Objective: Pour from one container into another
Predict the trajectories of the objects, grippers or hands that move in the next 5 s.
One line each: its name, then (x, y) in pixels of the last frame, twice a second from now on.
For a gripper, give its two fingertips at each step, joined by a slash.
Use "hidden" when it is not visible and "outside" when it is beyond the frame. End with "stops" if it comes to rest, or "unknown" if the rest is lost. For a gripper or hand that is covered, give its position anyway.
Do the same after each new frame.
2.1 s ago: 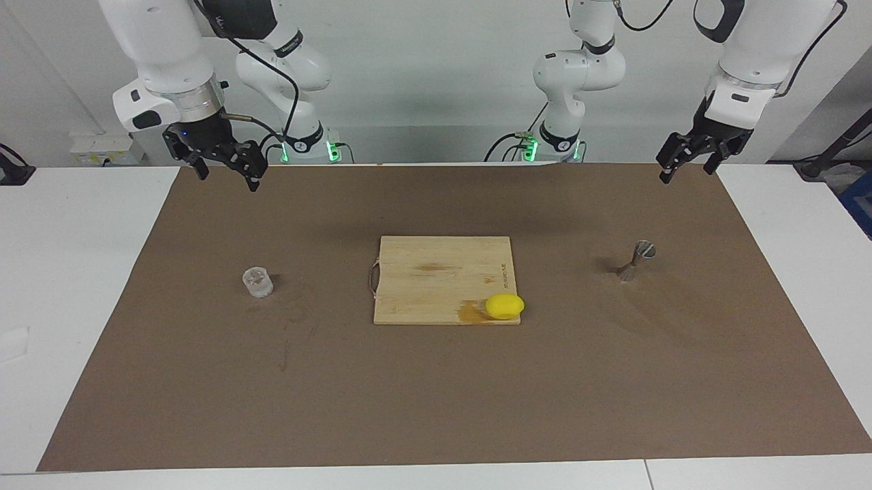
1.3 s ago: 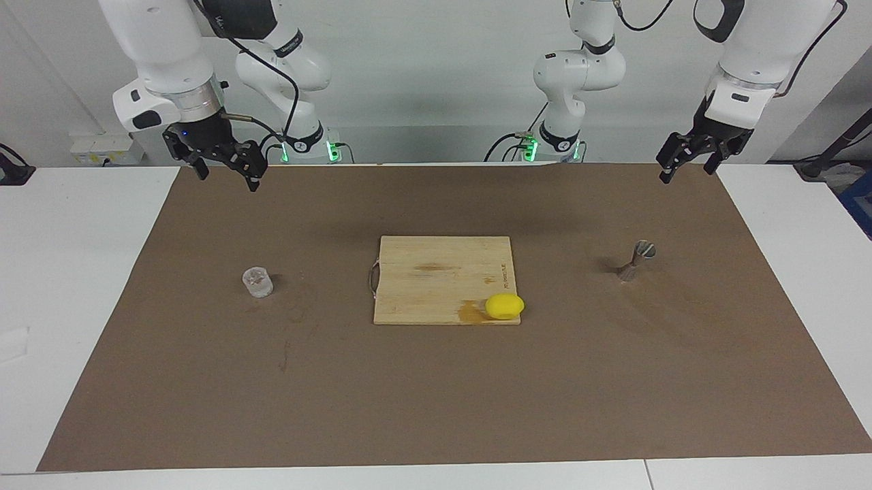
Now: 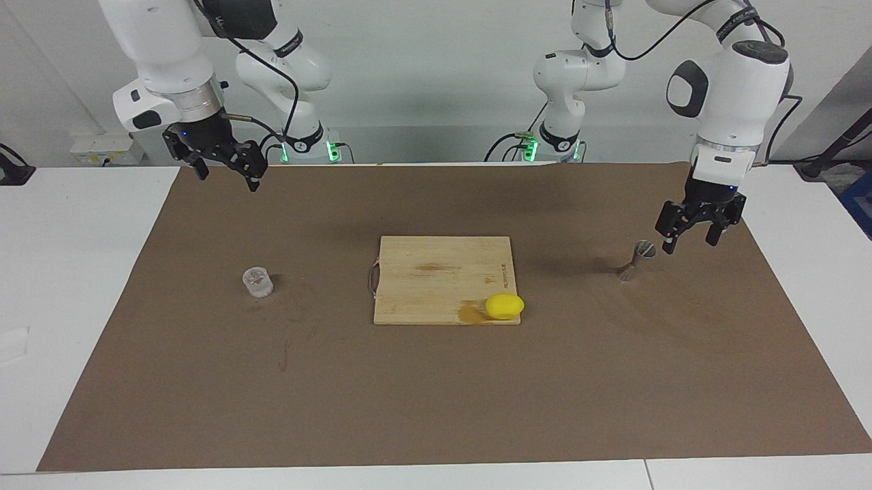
robot's left gripper: (671, 250)/(711, 243) (674, 243)/(711, 233) (666, 238)/(704, 228) (659, 231)/(698, 231) (654, 229)/(693, 247) (647, 215)/(675, 249) (645, 226)/(664, 262) (638, 232)/(655, 266) stops

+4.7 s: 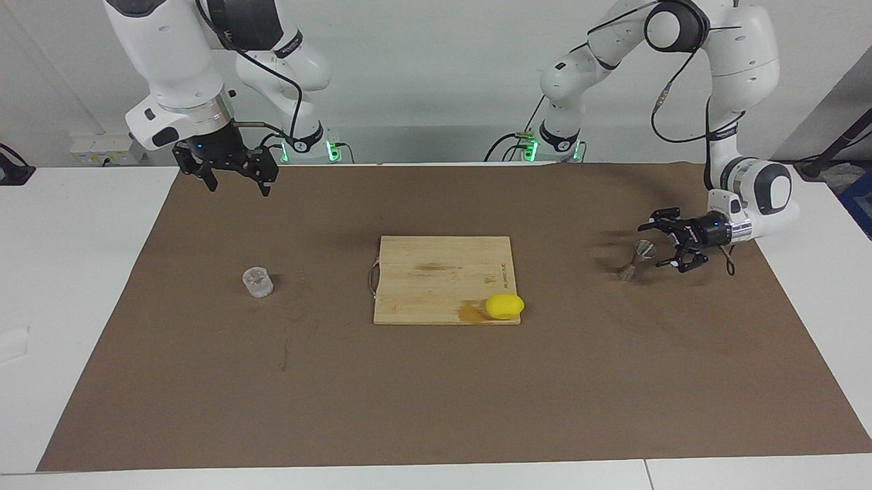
metal jigger: (635, 261) (635, 261) (635, 261) (635, 261) (623, 263) (592, 256) (537, 249) (470, 254) (433, 259) (421, 261) (422, 263)
robot's left gripper: (641, 231)/(659, 263) (639, 233)/(657, 266) (637, 237)/(651, 263) (636, 242)/(646, 259) (629, 245)/(639, 263) (600, 235)/(606, 254) (540, 226)/(545, 245) (466, 235)/(471, 255) (425, 241)/(432, 259) (413, 245)/(421, 262) (419, 243)/(435, 274)
robot's right gripper: (216, 187)/(265, 192) (216, 187)/(265, 192) (216, 187)/(265, 192) (216, 187)/(265, 192) (216, 187)/(265, 192) (216, 187)/(265, 192) (216, 187)/(265, 192) (215, 188)/(263, 194) (206, 195)/(249, 209) (213, 220)/(239, 244) (224, 246)/(234, 276)

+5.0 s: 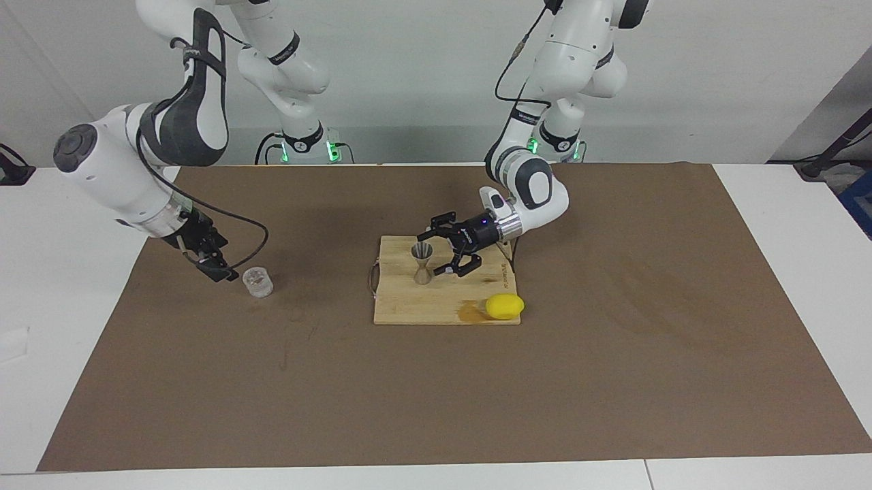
small clear glass: (258, 282) (258, 282) (258, 282) (258, 282) (258, 282) (258, 282) (263, 280) (282, 275) (331, 268) (370, 264) (391, 259)
robot's left gripper: (419, 243)/(435, 274) (459, 252)/(475, 283) (518, 240)/(529, 269) (597, 235)/(605, 262) (687, 224)/(699, 249) (707, 191)/(730, 225) (685, 148)/(726, 180) (683, 162)/(727, 176) (681, 175)/(724, 175) (679, 181)/(717, 171) (663, 181)/(702, 174)
robot's right gripper: (224, 246)/(234, 276) (228, 258)/(228, 290) (237, 263)/(230, 296) (250, 268)/(245, 300) (257, 269)/(253, 299) (262, 277)/(259, 294) (266, 275)/(263, 292) (299, 267)/(296, 285) (338, 261)/(336, 280) (375, 260)/(373, 279) (397, 255)/(395, 273)

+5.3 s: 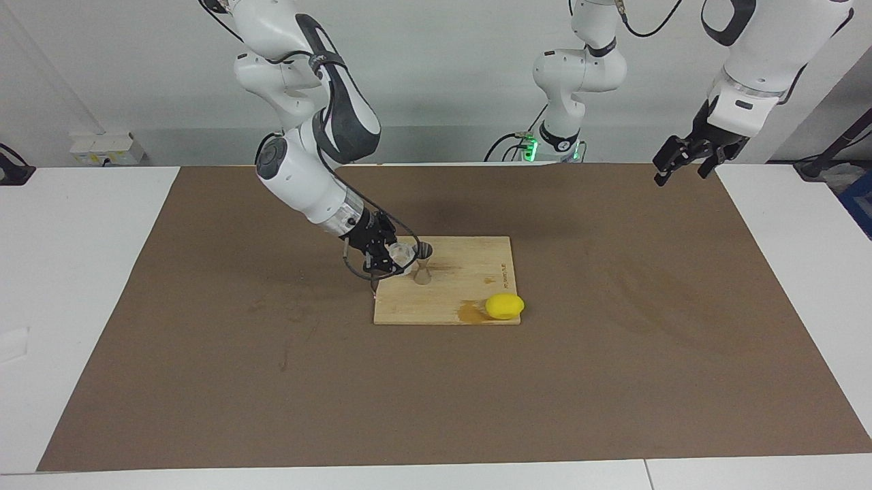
small clear glass: (401, 256) (406, 255) (411, 253) (411, 253) (406, 255) (399, 257) (393, 258) (392, 259) (394, 258) (397, 256) (382, 262)
robot's right gripper: (405, 252)/(405, 270) (402, 253)/(403, 270) (404, 252)/(406, 268) (402, 252)/(406, 268) (397, 254)/(402, 270) (394, 254)/(401, 269) (390, 255)/(399, 269) (390, 254)/(399, 267) (393, 252)/(400, 267) (392, 253)/(397, 269) (387, 257)/(389, 275)

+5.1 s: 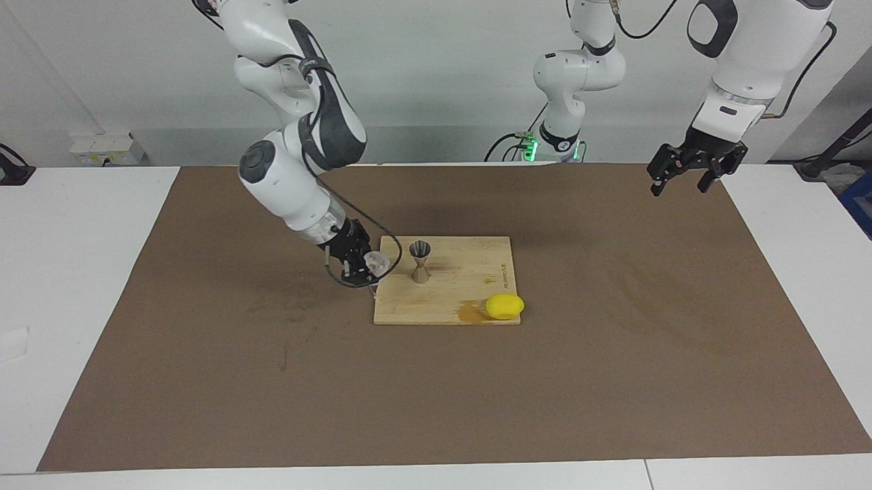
small clear glass: (376, 264) (331, 271) (288, 278) (269, 282) stops
robot's right gripper: (376, 262)/(376, 280) (324, 274)/(321, 292) (292, 273)/(289, 290) (272, 276)/(270, 293) (268, 276)/(265, 296) (253, 267)/(248, 297) (253, 247)/(261, 274) (260, 238)/(293, 250) (238, 197)/(283, 205) (234, 180)/(281, 189) (237, 179)/(284, 187)

